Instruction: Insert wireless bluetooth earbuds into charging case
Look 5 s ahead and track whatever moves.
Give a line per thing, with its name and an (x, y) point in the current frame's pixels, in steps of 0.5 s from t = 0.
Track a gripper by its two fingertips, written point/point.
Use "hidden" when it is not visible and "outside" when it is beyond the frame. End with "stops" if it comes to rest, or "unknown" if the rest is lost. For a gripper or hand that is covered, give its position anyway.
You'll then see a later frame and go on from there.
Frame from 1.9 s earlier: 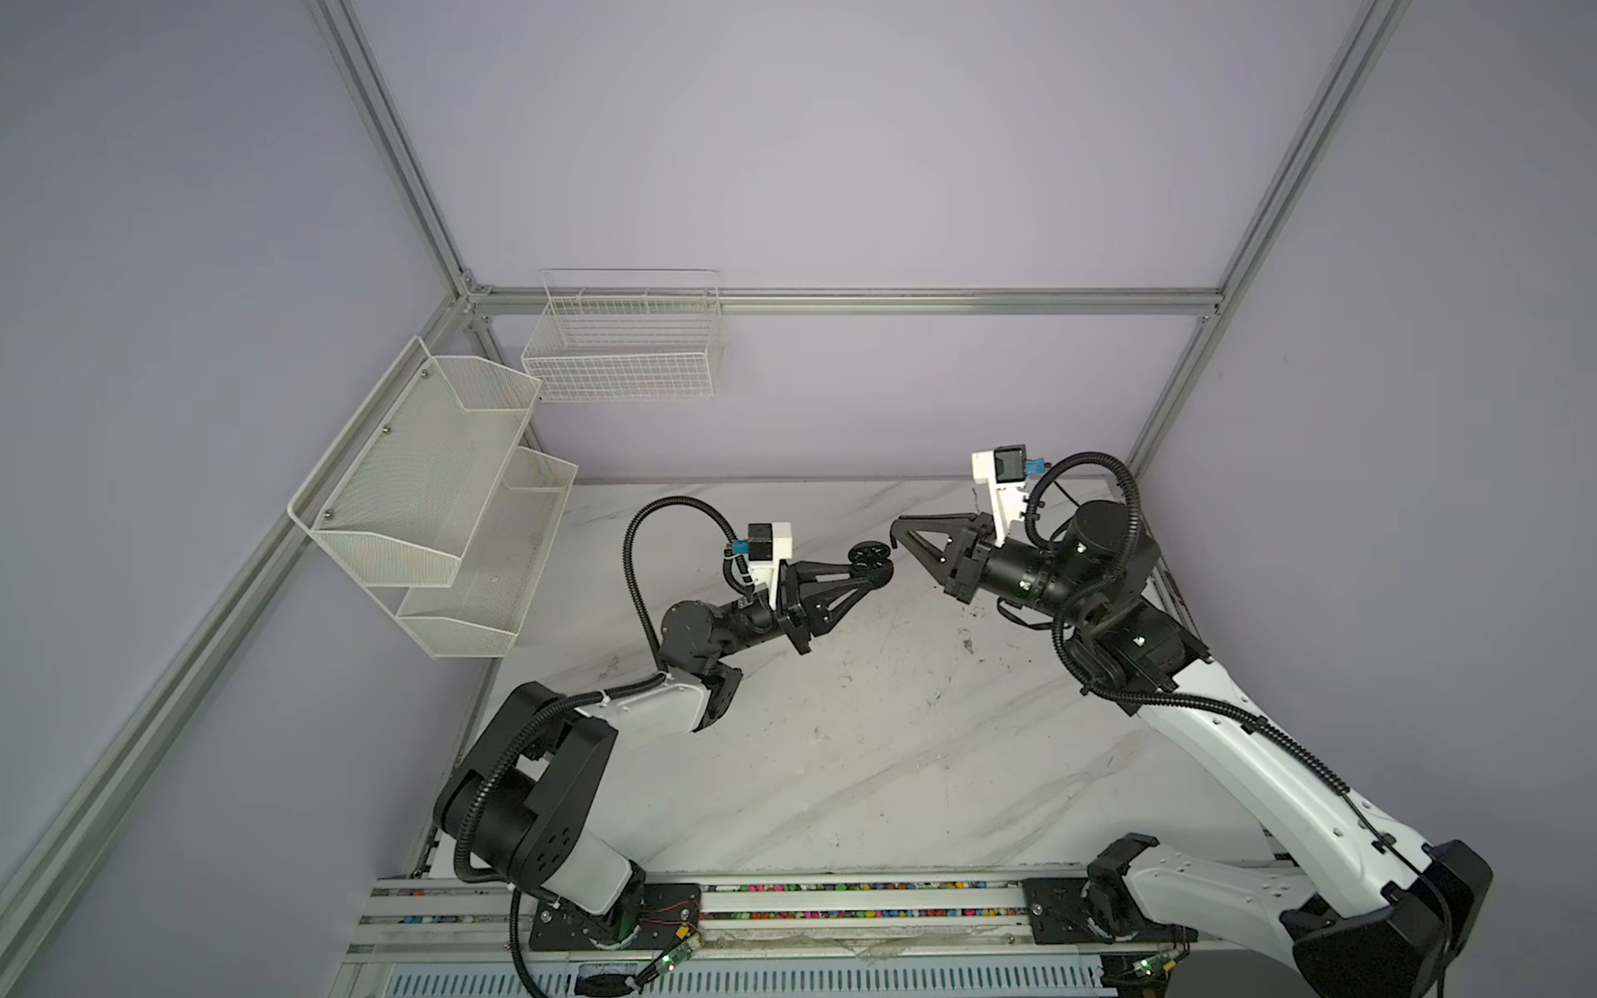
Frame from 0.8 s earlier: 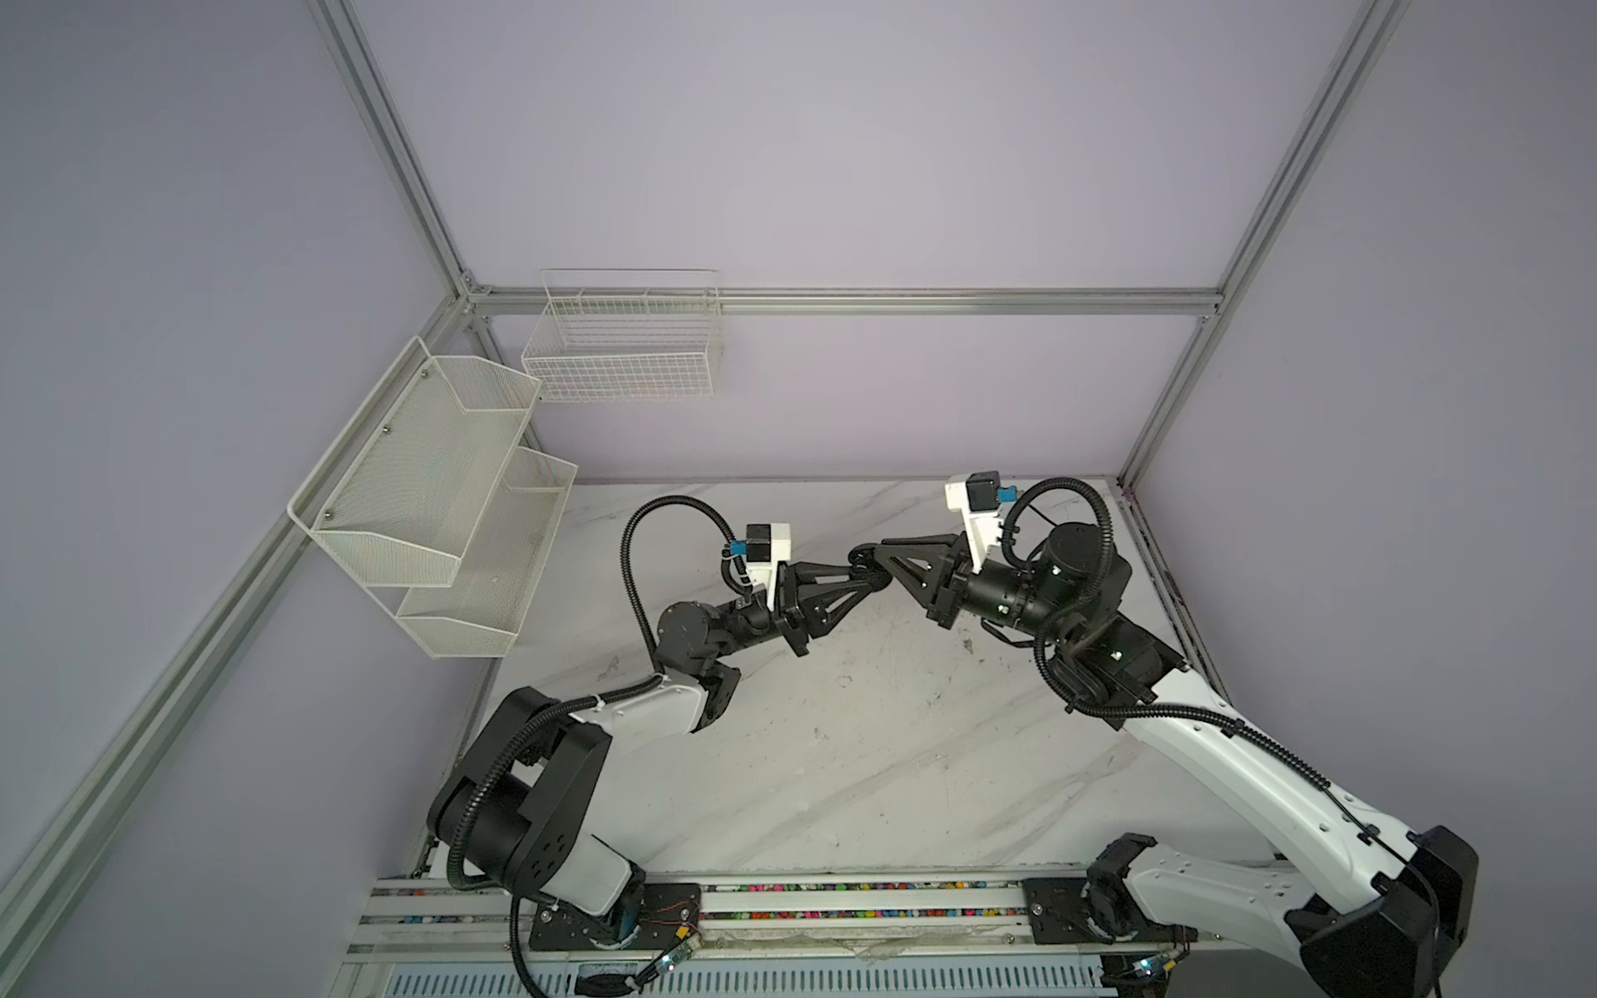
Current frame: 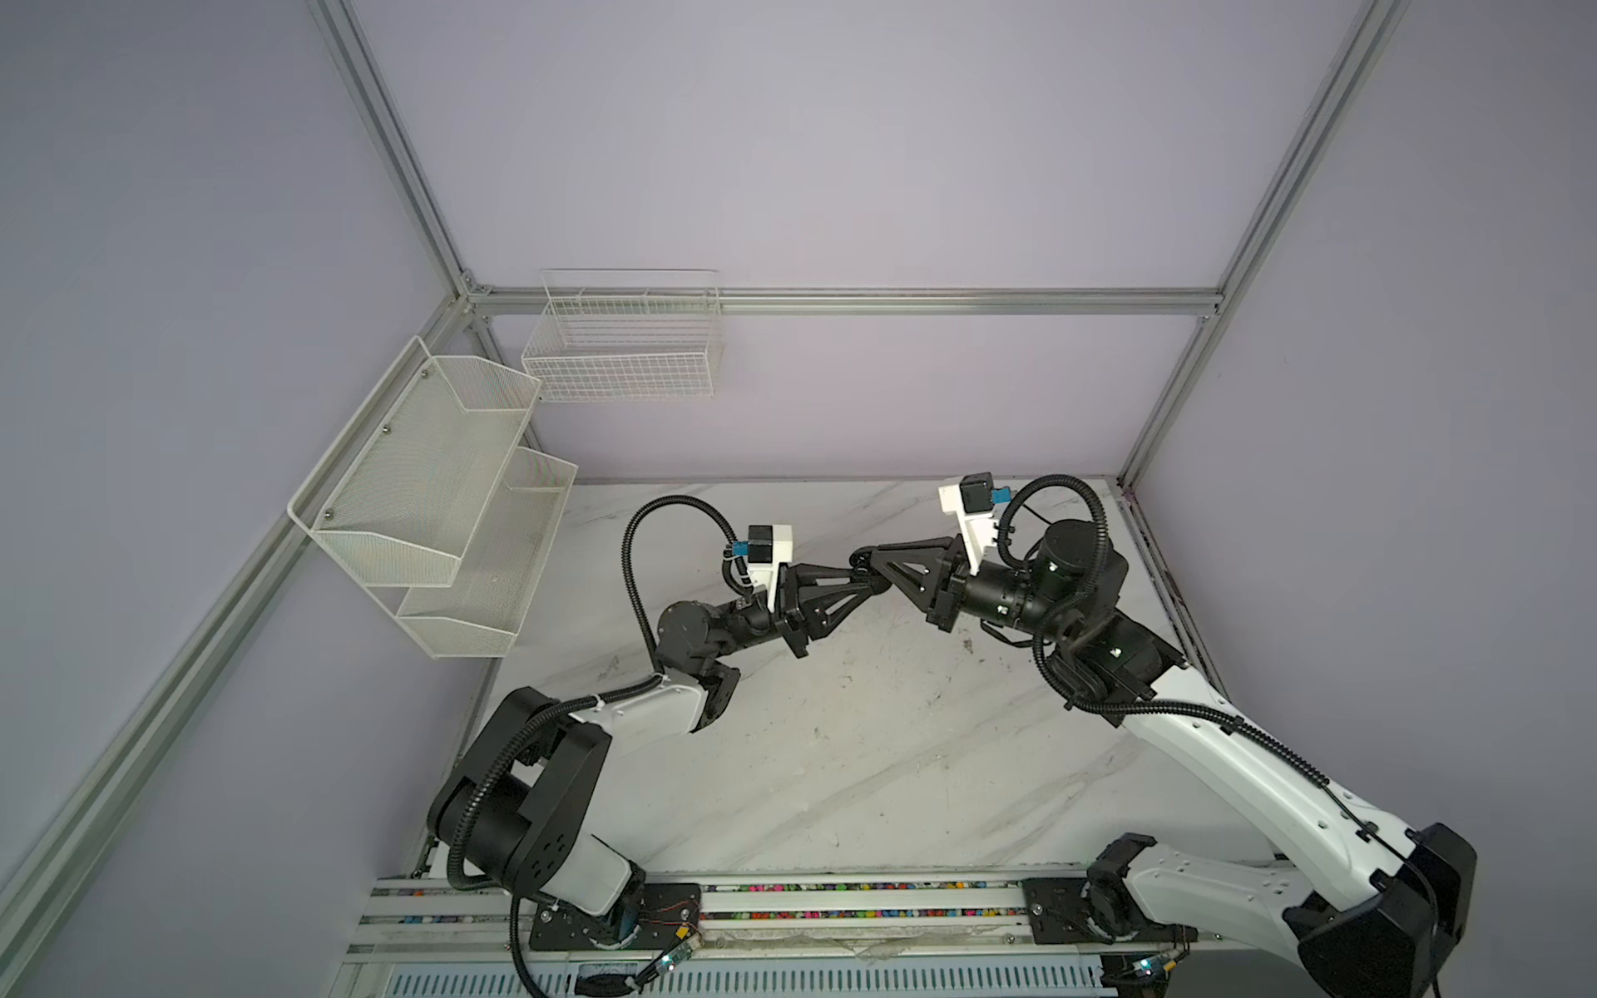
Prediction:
black round charging case: (868, 566) (868, 566) (868, 566) (868, 566) (868, 566) (868, 566) (866, 564) (862, 557) (865, 566) (870, 589) (875, 612)
robot's left gripper: (868, 577)/(870, 588) (867, 577)/(869, 588) (867, 577)/(869, 588) (866, 575)/(868, 587) (866, 576)/(868, 588) (866, 576)/(868, 588) (865, 575)/(867, 587) (861, 569)/(864, 581) (863, 575)/(865, 588) (870, 612)/(871, 624) (870, 616)/(871, 628)
robot's right gripper: (873, 560)/(876, 555) (873, 559)/(876, 555) (877, 556)/(880, 552) (878, 555)/(881, 551) (877, 554)/(880, 550) (876, 559)/(879, 555) (877, 558)/(880, 554) (874, 558)/(883, 547) (874, 557)/(896, 540) (873, 596)/(889, 585) (867, 602)/(878, 595)

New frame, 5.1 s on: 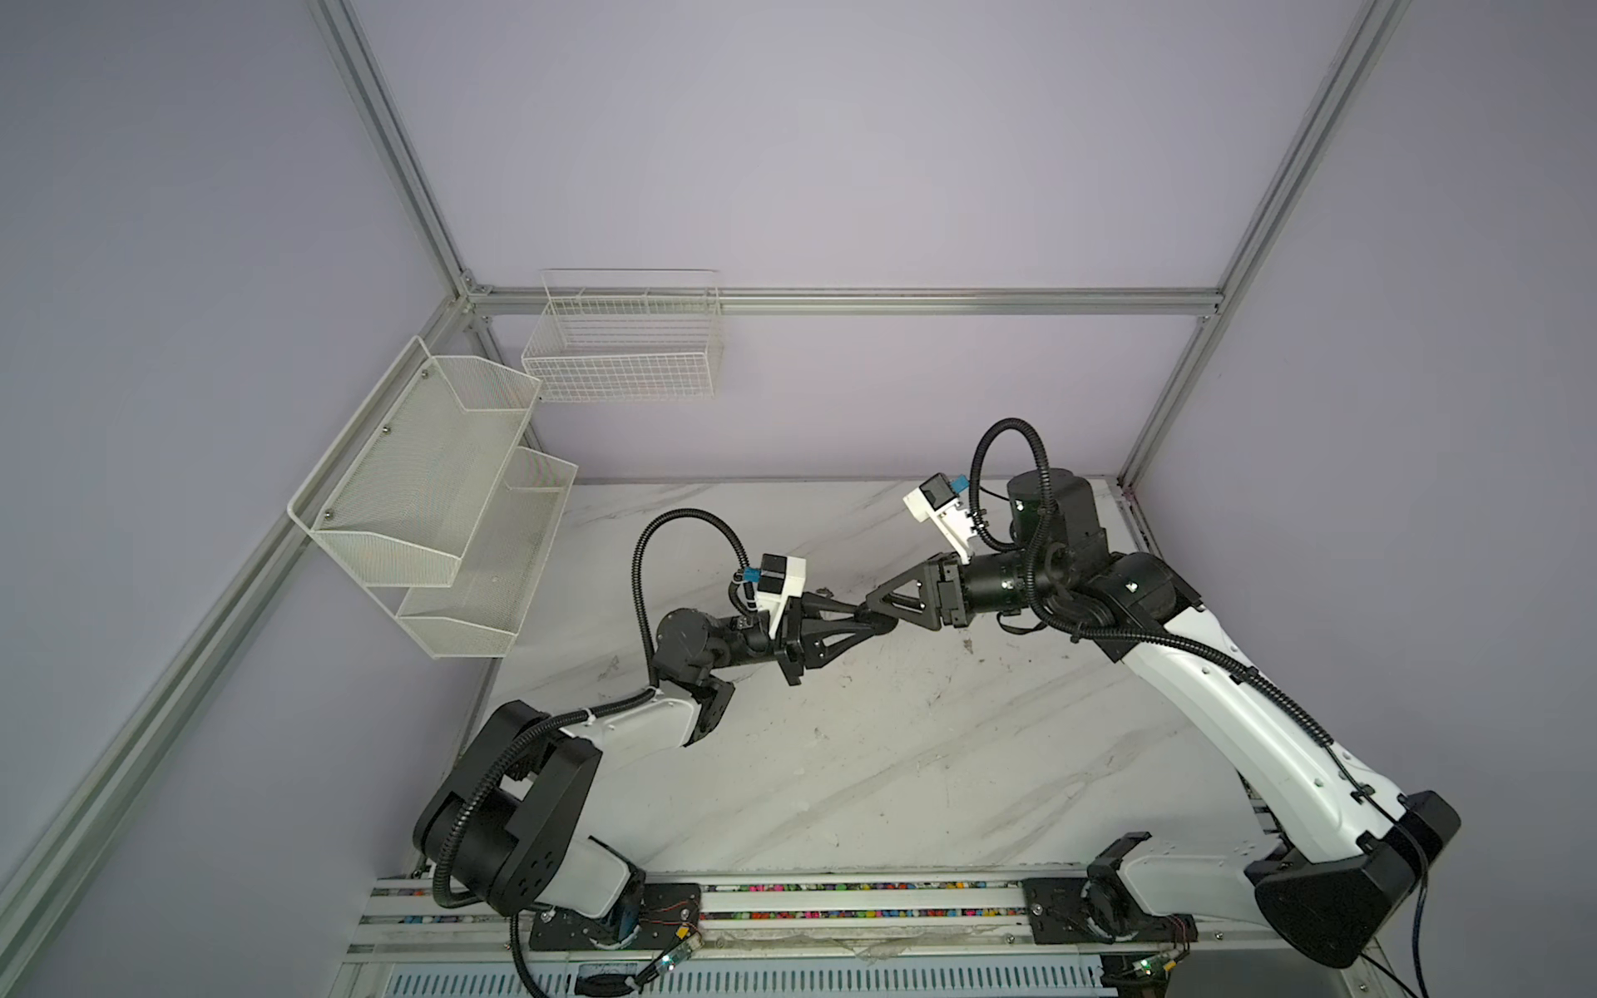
robot's left gripper: (871, 616)/(871, 628) (865, 619)/(866, 631) (864, 619)/(865, 632) (864, 619)/(865, 631) (861, 612)/(864, 624) (863, 614)/(865, 624) (863, 616)/(865, 626) (863, 616)/(864, 626) (863, 615)/(864, 626) (863, 616)/(864, 626) (832, 621)/(844, 656)
robot's right gripper: (868, 602)/(879, 594) (883, 599)/(899, 584) (872, 586)/(888, 571) (869, 599)/(883, 585) (894, 607)/(908, 590) (904, 629)/(914, 609) (884, 632)/(893, 605) (874, 627)/(877, 613) (872, 625)/(875, 610) (871, 619)/(872, 609) (889, 616)/(892, 610)

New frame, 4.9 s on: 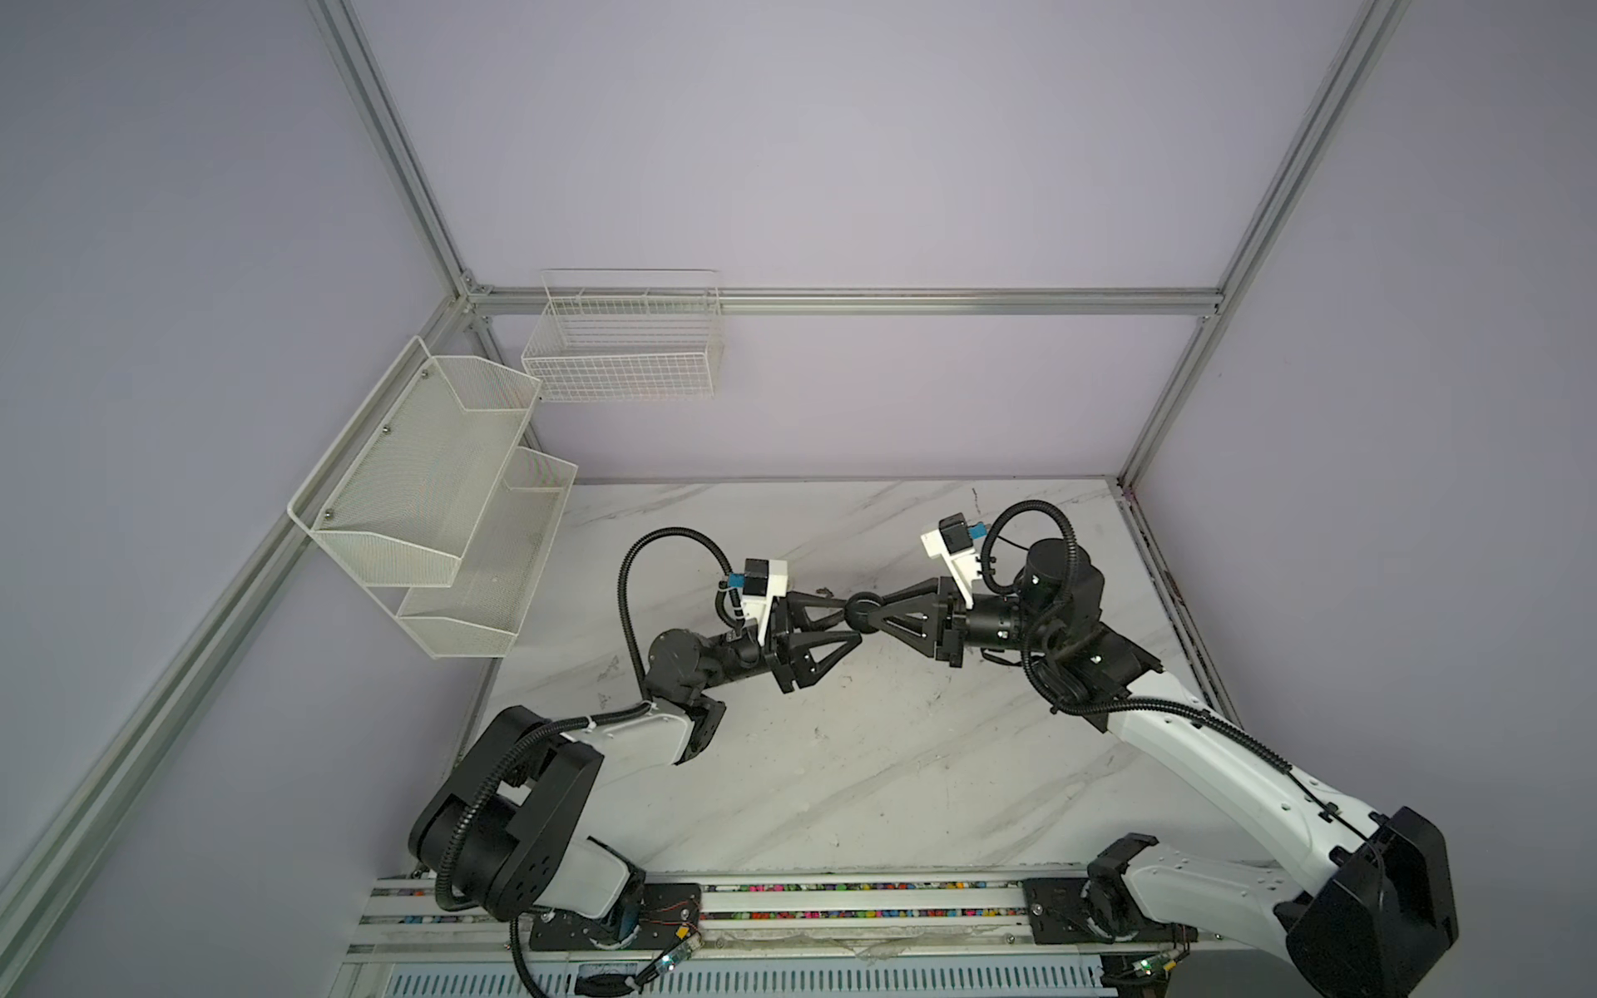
black round charging case: (863, 611) (887, 653) (905, 642) (915, 639) stops
pink round charging case: hidden (769, 611) (769, 611) (769, 611) (769, 611) (769, 611) (769, 611) (768, 611) (766, 611) (810, 683) (816, 777)
robot's left gripper: (854, 608)/(859, 638) (803, 628)/(829, 652) (797, 637)/(826, 655) (793, 637)/(823, 654) (791, 643)/(822, 659) (782, 637)/(818, 643) (767, 580)/(813, 582) (744, 609)/(784, 611) (755, 610)/(783, 611) (803, 671)/(830, 678) (820, 748)/(849, 761)
robot's right gripper: (872, 616)/(874, 608) (890, 652)/(897, 652) (904, 639)/(912, 641) (915, 638)/(928, 641) (917, 633)/(935, 637) (918, 626)/(941, 631) (889, 593)/(923, 595) (884, 595)/(919, 597) (882, 597)/(916, 598) (895, 616)/(927, 618) (902, 618)/(935, 619)

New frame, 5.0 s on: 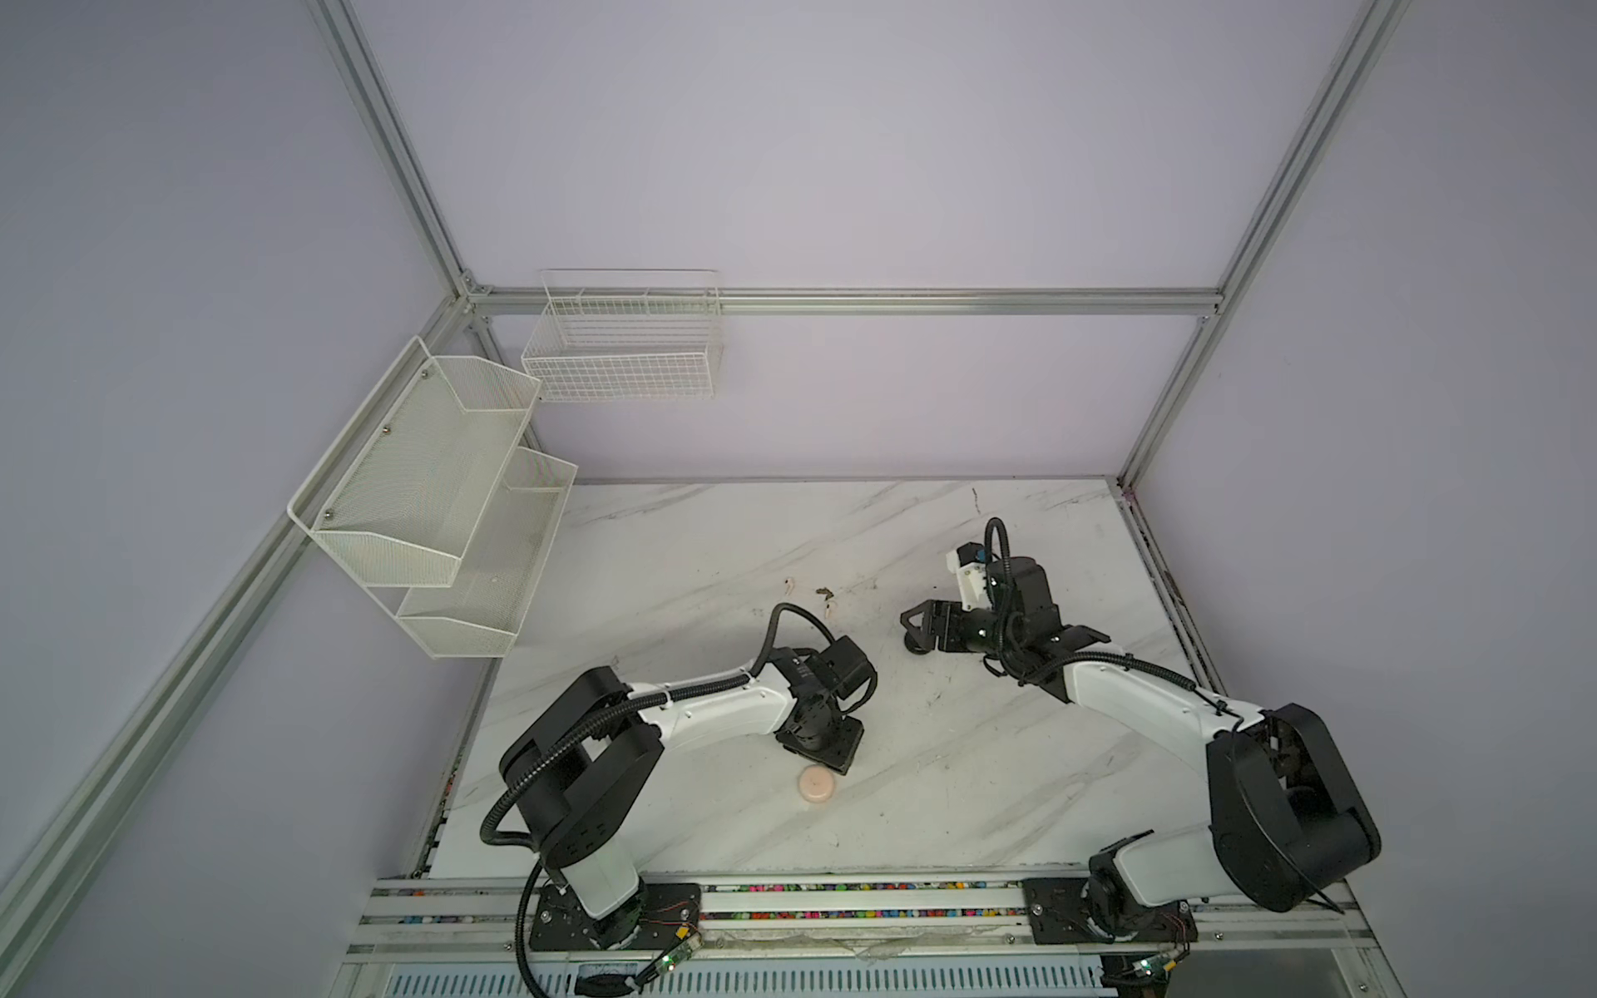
pink round charging case: (816, 783) (816, 783) hidden hidden hidden hidden hidden (848, 716) (848, 716) hidden hidden
robot's left gripper: (818, 748)/(849, 762) (797, 759)/(850, 783) (792, 784)/(834, 802) (793, 784)/(827, 800) (795, 783)/(824, 797) (820, 741)/(846, 756) (823, 729)/(847, 742) (794, 684)/(836, 695) (771, 692)/(813, 688) (748, 710)/(794, 701) (747, 715)/(793, 706)
robot's right gripper: (902, 618)/(935, 620) (900, 624)/(931, 626) (898, 626)/(930, 627) (897, 626)/(928, 627) (897, 628)/(927, 629) (901, 656)/(926, 659) (875, 693)/(896, 695) (864, 696)/(888, 703) (847, 718)/(884, 723) (826, 724)/(873, 725) (826, 715)/(866, 715)

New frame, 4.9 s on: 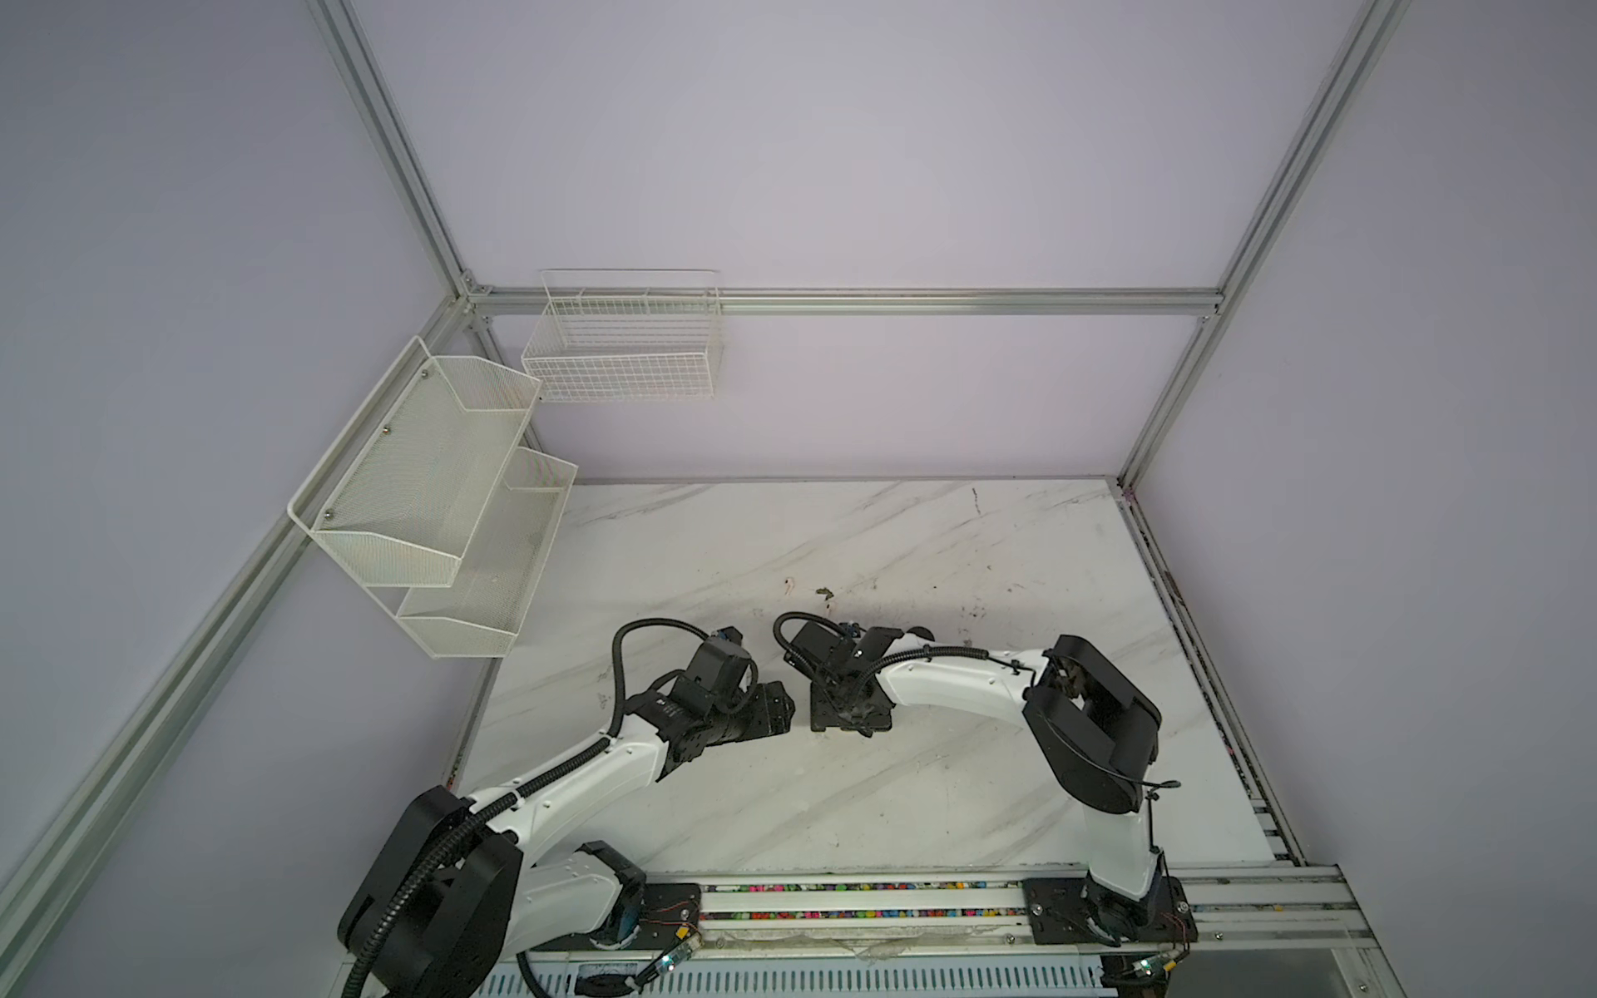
robot's right gripper: (824, 715)/(866, 716) (830, 713)/(864, 711) (831, 715)/(872, 704) (845, 706)/(888, 696) (837, 705)/(881, 705) (845, 701)/(882, 701) (852, 707)/(890, 709) (856, 703)/(892, 704) (857, 701)/(890, 702) (852, 692)/(882, 680) (842, 682)/(879, 682)

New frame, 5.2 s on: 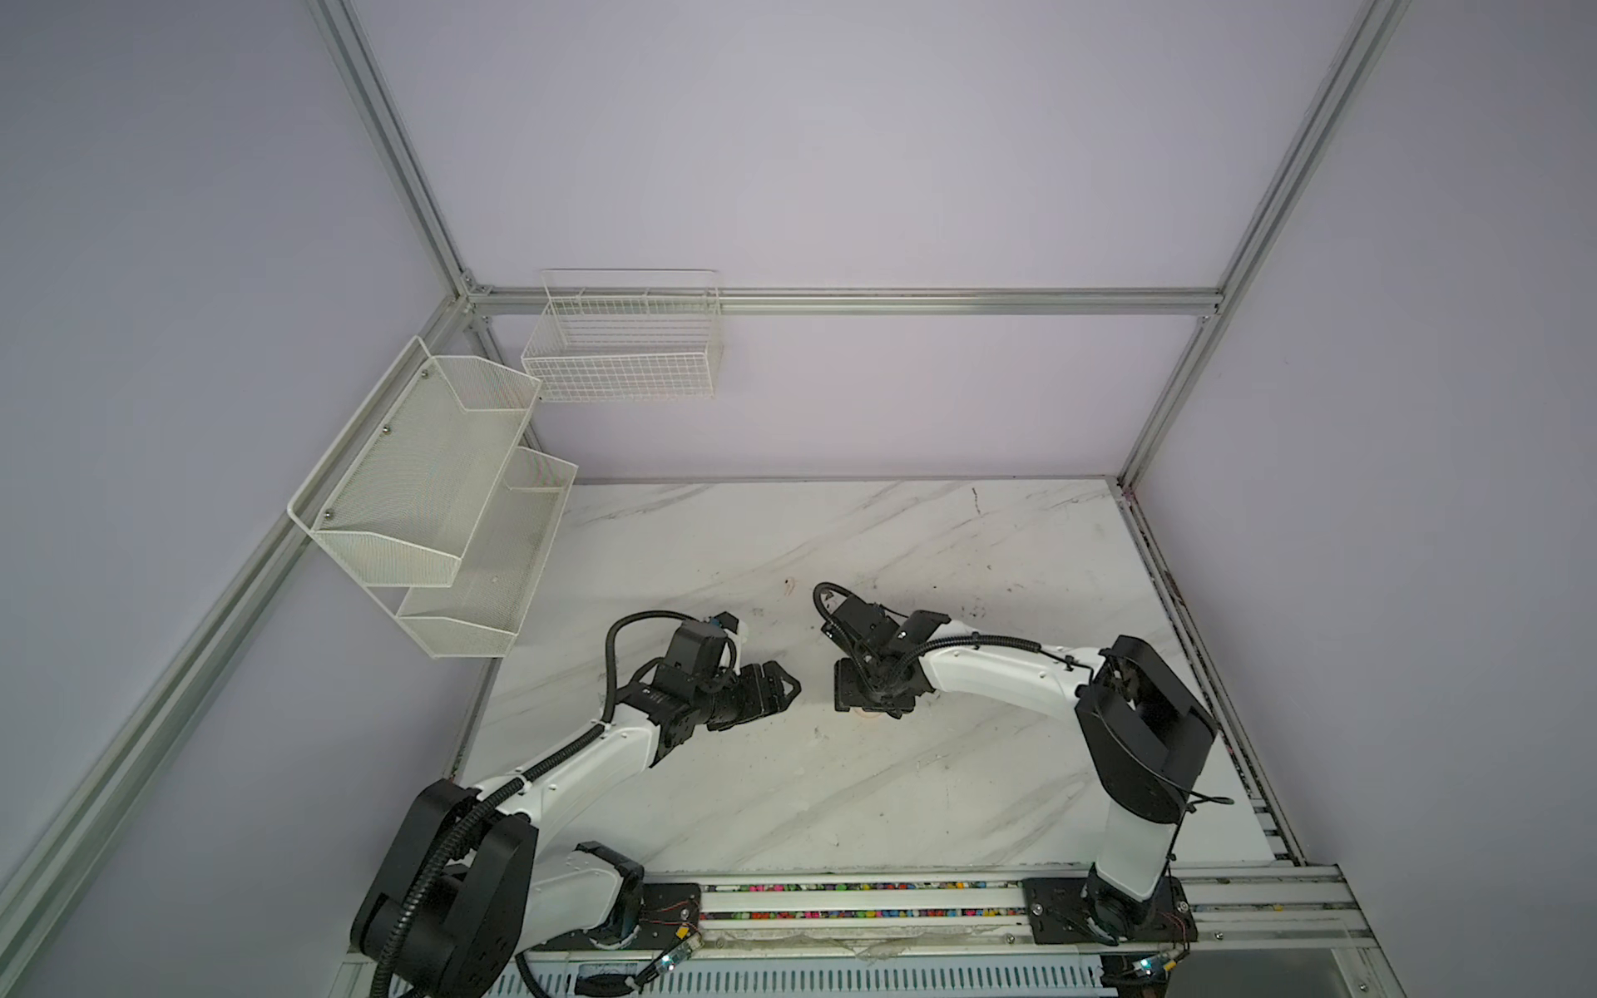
robot's left gripper: (759, 701)/(798, 688) (760, 701)/(799, 688) (761, 700)/(800, 687) (761, 700)/(800, 687) (761, 700)/(800, 687) (763, 704)/(800, 690) (789, 679)/(812, 667) (813, 695)/(829, 687) (829, 687)/(842, 682) (843, 682)/(848, 681) (848, 681)/(852, 680)
robot's right gripper: (843, 695)/(882, 698) (845, 698)/(883, 701) (846, 696)/(883, 698) (845, 693)/(883, 693) (849, 695)/(881, 693) (842, 680)/(868, 664) (838, 687)/(858, 662) stops

